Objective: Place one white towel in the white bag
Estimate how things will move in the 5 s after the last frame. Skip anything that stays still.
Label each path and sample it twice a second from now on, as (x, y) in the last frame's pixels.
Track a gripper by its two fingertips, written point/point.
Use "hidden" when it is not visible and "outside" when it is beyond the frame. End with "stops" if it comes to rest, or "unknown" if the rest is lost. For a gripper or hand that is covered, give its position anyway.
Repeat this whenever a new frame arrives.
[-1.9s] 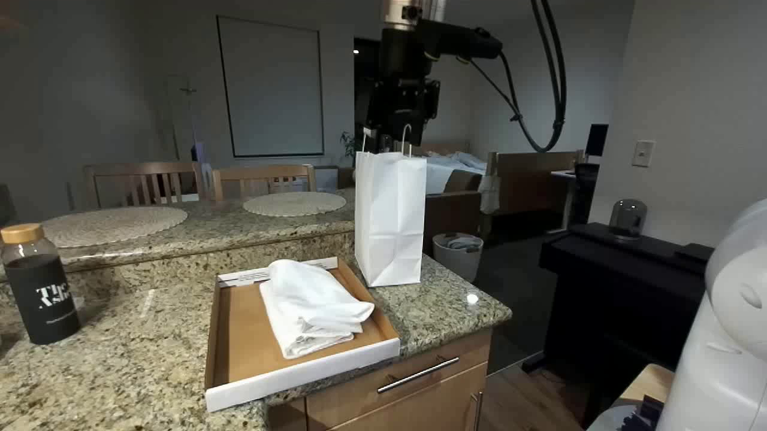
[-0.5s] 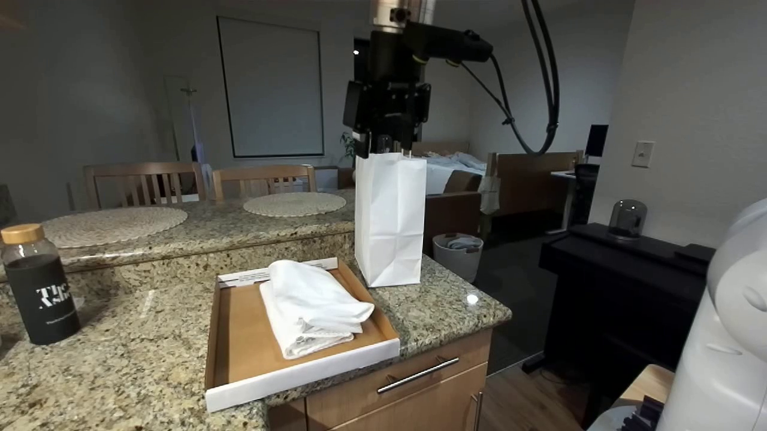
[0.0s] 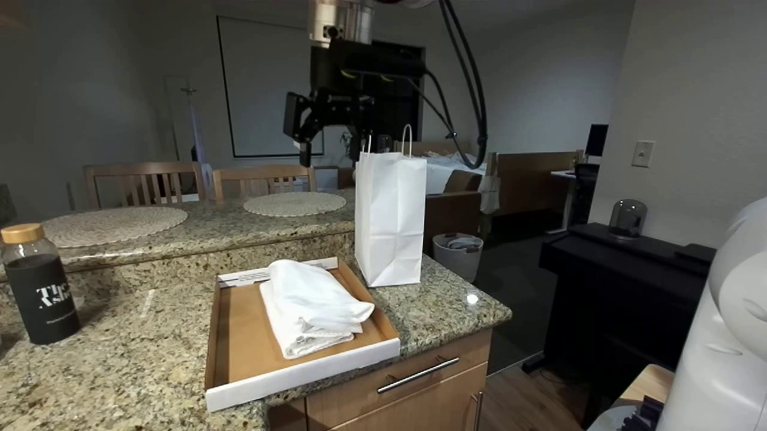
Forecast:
gripper: (353, 160)/(308, 166) (343, 206)/(301, 218) (325, 217)/(281, 228) (301, 260)/(256, 268) (303, 281)/(263, 288) (306, 267)/(269, 272) (308, 272)/(274, 279) (304, 275)/(268, 282) (314, 275)/(279, 284) (318, 278)/(294, 285) (310, 284)/(303, 286)

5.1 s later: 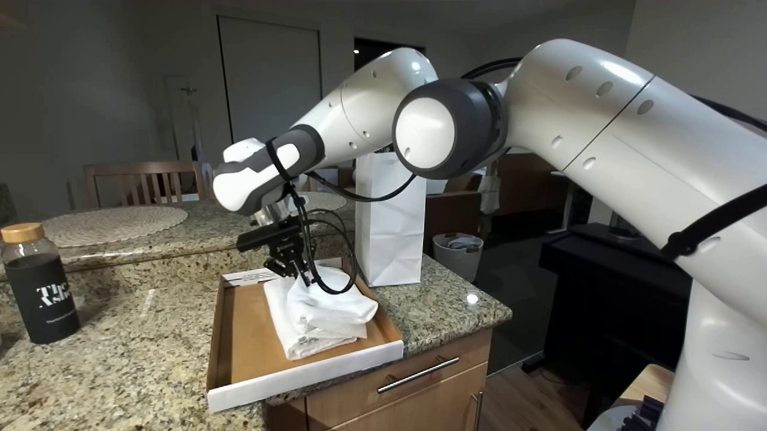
white towel: (330, 302) (321, 298) (313, 293) (308, 282) (295, 259) (301, 210) (307, 161) (323, 121) (329, 114) (327, 75) (346, 33)
gripper: (309, 284)/(303, 286) (302, 288)/(299, 288) (294, 271)/(291, 271) (292, 246)/(289, 246) (291, 211)/(288, 211) (287, 171)/(284, 171) (296, 116)/(292, 116) (324, 51)/(320, 52) (325, 50)/(321, 50) (322, 9)/(318, 9) outside

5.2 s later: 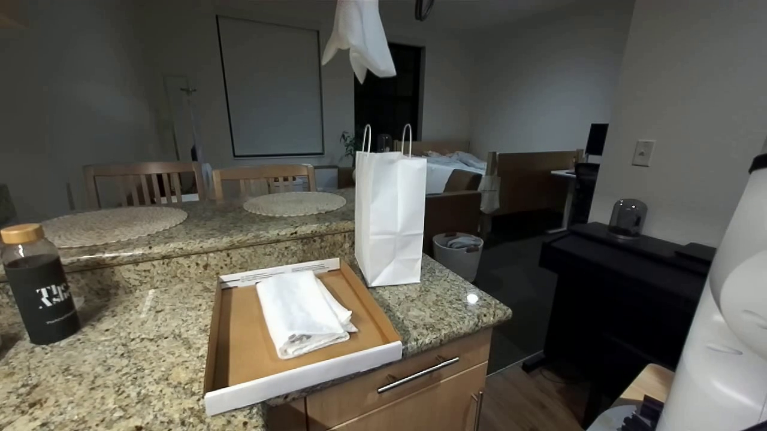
white towel: (358, 20) (370, 52) (375, 73) (381, 94) (384, 108) (385, 114) (388, 109) (388, 93) (391, 86) (397, 93) (404, 98)
gripper: outside (374, 3)/(371, 2) (382, 40)/(379, 40) (388, 59)/(386, 59) (384, 71)/(382, 70) (385, 73)/(383, 73) (388, 77)/(385, 77) (390, 59)/(387, 58) (396, 51)/(394, 51) (404, 59)/(401, 58) (414, 65)/(412, 64)

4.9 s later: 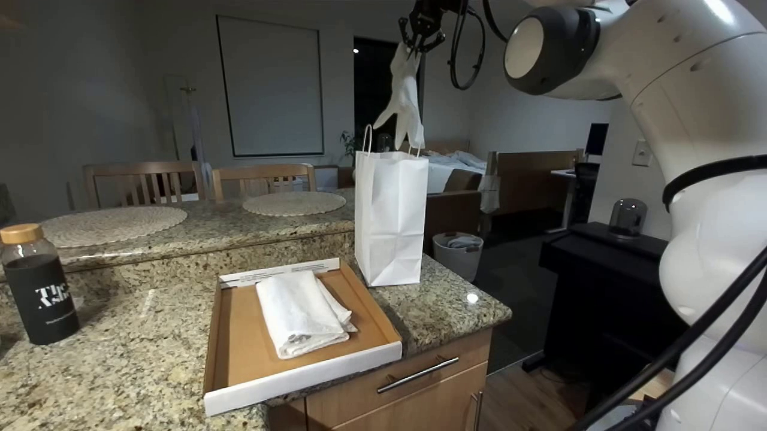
white towel: (404, 98) (404, 99) (400, 110) (400, 118) (394, 122) (390, 125) (389, 130) (384, 133) (381, 128) stops
gripper: (412, 65)/(410, 64) (413, 65)/(410, 64) (408, 73)/(406, 72) (405, 81)/(403, 80) (394, 86)/(392, 85) (388, 88)/(386, 88) (388, 99)/(386, 99) (381, 97)/(379, 96) (380, 88)/(378, 88) stops

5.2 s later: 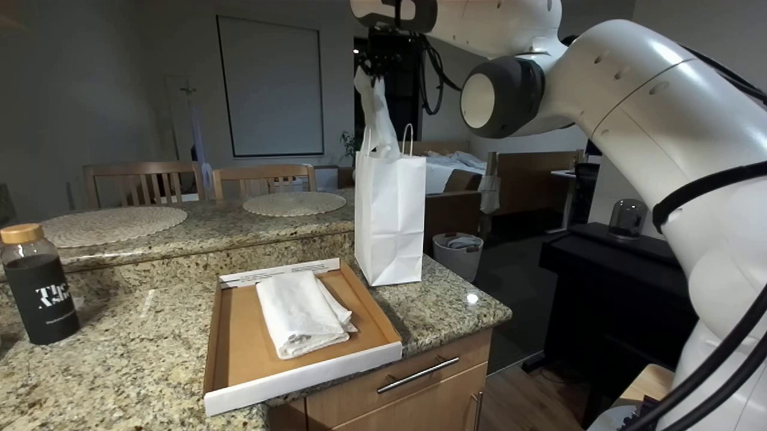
white towel: (379, 123) (379, 118) (381, 121) (375, 128) (369, 136) (374, 135) (375, 136) (381, 139) (389, 192) hidden hidden
gripper: (376, 86)/(374, 86) (377, 80)/(375, 80) (380, 84)/(378, 84) (380, 88)/(377, 88) (385, 81)/(367, 82) (390, 73)/(360, 73) (395, 96)/(365, 96) (406, 115)/(389, 119) (415, 125)/(413, 127) (415, 124)/(413, 125) (416, 77)/(404, 83)

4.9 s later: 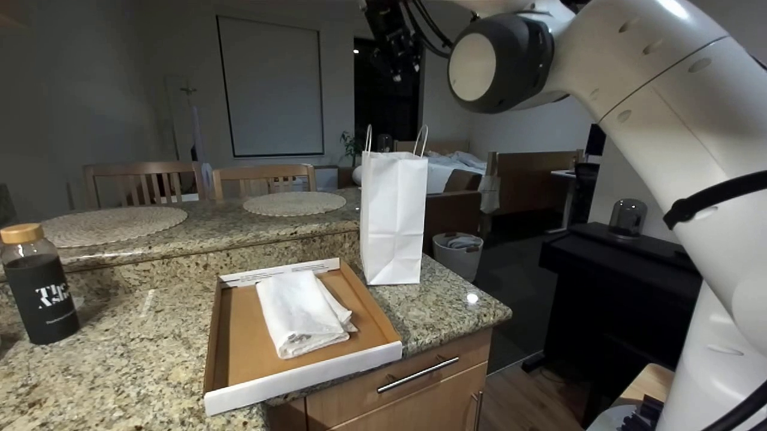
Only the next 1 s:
gripper: (418, 84)/(408, 90) (393, 44)/(363, 47) (377, 33)/(332, 17)

